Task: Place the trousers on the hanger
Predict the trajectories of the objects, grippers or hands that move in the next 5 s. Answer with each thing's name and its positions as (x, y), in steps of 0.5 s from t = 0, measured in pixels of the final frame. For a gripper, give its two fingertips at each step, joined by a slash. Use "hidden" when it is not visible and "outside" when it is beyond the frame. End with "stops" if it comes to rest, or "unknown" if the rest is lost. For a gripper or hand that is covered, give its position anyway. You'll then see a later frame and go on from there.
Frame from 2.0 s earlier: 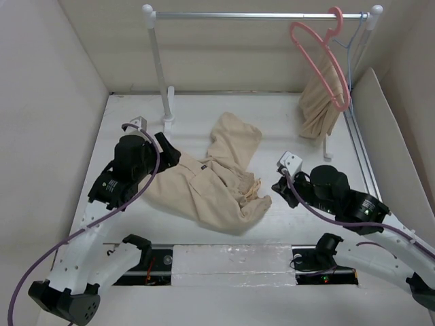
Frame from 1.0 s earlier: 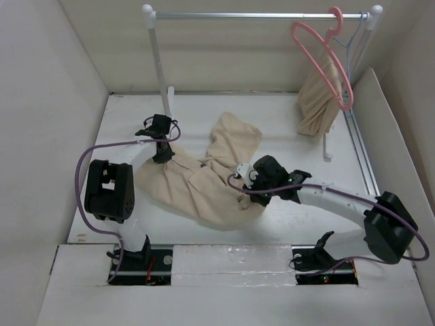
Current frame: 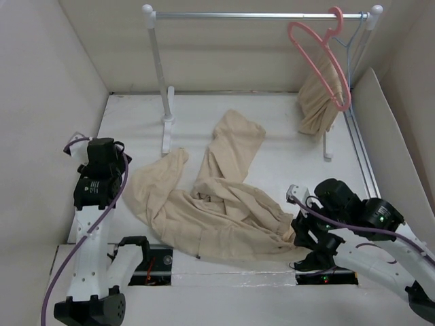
beige trousers: (214, 201) (214, 201) (214, 201) (214, 201) (212, 192) (219, 200) (219, 176) (213, 174) stops
robot's left gripper: (111, 170)/(122, 157) (184, 140)/(204, 135) (207, 141)/(223, 138) (217, 148)/(218, 147) (153, 105)/(155, 104) (109, 132)/(110, 131) (118, 98)/(134, 88) (157, 157)/(159, 156) (165, 174)/(178, 173) (156, 157)/(157, 157) (127, 191)/(128, 184)
robot's right gripper: (294, 243)/(300, 228) (268, 214)/(272, 207) (262, 199)/(275, 187) (266, 197)/(266, 197) (284, 170)/(284, 170) (306, 173)/(306, 173) (291, 129)/(292, 129) (272, 158)/(272, 158) (266, 187)/(274, 177) (266, 191)/(275, 180) (270, 195)/(284, 182)

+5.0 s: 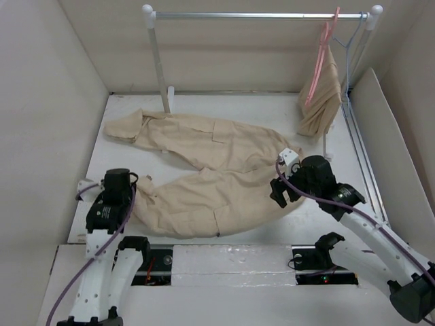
beige trousers: (211, 176) (211, 176) (214, 175) (234, 182) (245, 185) (245, 185) (245, 185) (245, 185) (240, 184) (238, 183) (237, 183)
robot's left gripper: (127, 192)/(128, 184) (106, 145)/(114, 117) (132, 147)/(141, 136) (132, 144)/(141, 134) (140, 149)/(148, 141) (149, 156)/(158, 152) (146, 154)/(154, 151) (142, 157)/(143, 156) (123, 127)/(125, 126) (116, 114)/(117, 113) (108, 129)/(119, 121)
robot's right gripper: (270, 195)/(284, 182) (295, 189)/(315, 189) (303, 193)/(303, 193) (340, 197)/(340, 197) (337, 168)/(341, 168) (282, 194)/(290, 186) (277, 192)/(284, 182) (277, 191)/(284, 181) (276, 191)/(284, 181) (275, 186)/(283, 177) (274, 182)/(279, 177)

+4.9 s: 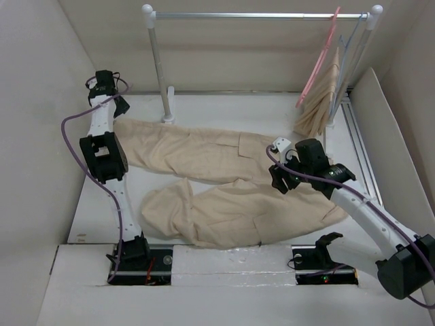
robot's left gripper: (112, 122)/(123, 114) (125, 158)/(134, 153) (169, 181)/(189, 177) (165, 175)/(166, 174) (200, 168)/(218, 162) (194, 144)/(210, 141) (188, 164)/(190, 164) (169, 141)/(174, 138) (154, 145)/(161, 141) (139, 131)/(148, 127) (128, 139)/(140, 133)
robot's right gripper: (272, 185)/(281, 175) (277, 179)/(277, 179) (270, 187)/(281, 174) (267, 190)/(276, 176) (267, 190)/(277, 176) (267, 186)/(277, 175) (248, 175)/(249, 173) (210, 171)/(217, 161) (193, 172)/(198, 168) (151, 199)/(151, 199) (174, 212)/(177, 208)

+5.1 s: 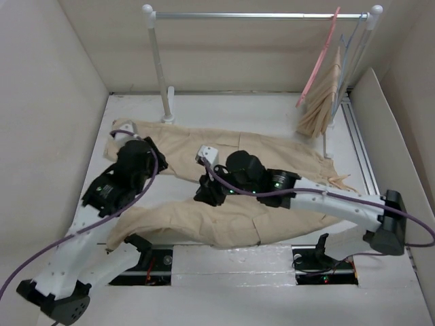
beige trousers: (234, 185) (234, 185) (234, 185) (236, 179) (239, 173) (239, 172) (239, 172) (235, 173) (228, 177) (226, 177) (221, 178)
robot's left gripper: (150, 161)/(163, 156) (160, 201)/(179, 189) (178, 211)/(183, 208) (186, 158)/(187, 157) (161, 174)/(176, 166) (166, 205)/(178, 192) (173, 197)/(174, 196) (107, 147)/(108, 145) (92, 167)/(93, 165) (93, 162)/(95, 160) (75, 159)/(77, 157)
robot's right gripper: (193, 198)/(195, 194) (226, 220)/(233, 202) (225, 215)/(232, 197) (230, 198)/(239, 180) (234, 192)/(241, 178) (236, 190)/(240, 182) (239, 190)/(245, 178) (270, 200)/(285, 189) (314, 197)/(334, 205) (325, 204)/(337, 214) (306, 210)/(316, 219)

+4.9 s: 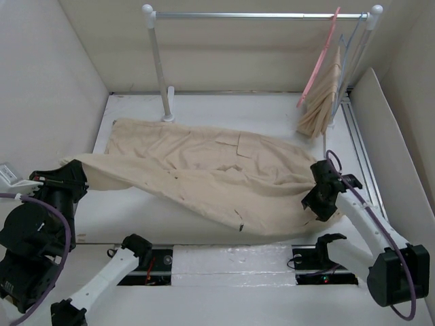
beige trousers: (222, 177) (221, 182) (221, 183) (220, 185) (219, 176) (218, 172) (217, 173) (213, 174) (212, 179) (220, 178) (224, 169)
robot's left gripper: (77, 158)/(79, 157) (73, 162)/(75, 160) (80, 169)/(82, 167) (85, 172)/(87, 171) (84, 177)/(86, 175) (69, 182)/(71, 180) (77, 182)/(79, 180) (67, 185)/(68, 184) (43, 189)/(44, 187) (110, 153)/(112, 151) (111, 129)/(113, 127)
robot's right gripper: (308, 209)/(318, 218) (300, 211)/(308, 218) (322, 163)/(336, 172) (317, 172)/(333, 178) (320, 172)/(320, 172) (325, 141)/(346, 148) (324, 192)/(339, 205) (329, 204)/(329, 204) (349, 198)/(349, 198) (347, 188)/(347, 188) (338, 167)/(338, 167)

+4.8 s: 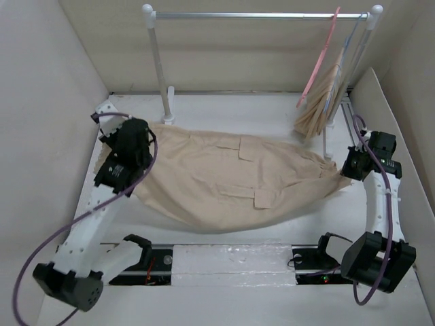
beige trousers: (222, 174) (227, 163) (231, 151) (229, 150) (228, 151) (227, 151) (221, 154) (221, 154) (221, 154) (222, 157) (223, 160)
robot's left gripper: (116, 133)/(118, 132) (109, 108)/(111, 106) (115, 108)/(116, 107) (111, 120)/(129, 109) (113, 148)/(122, 135) (123, 140)/(124, 139) (106, 134)/(107, 133) (99, 174)/(112, 158) (108, 168)/(121, 147) (114, 171)/(124, 157) (115, 174)/(116, 173)
robot's right gripper: (343, 172)/(343, 172) (340, 160)/(340, 160) (340, 142)/(340, 142) (325, 131)/(342, 138) (301, 158)/(302, 158) (285, 178)/(293, 176) (281, 182)/(289, 180) (290, 177)/(307, 174) (309, 168)/(327, 173) (316, 165)/(329, 175) (328, 180)/(328, 180)

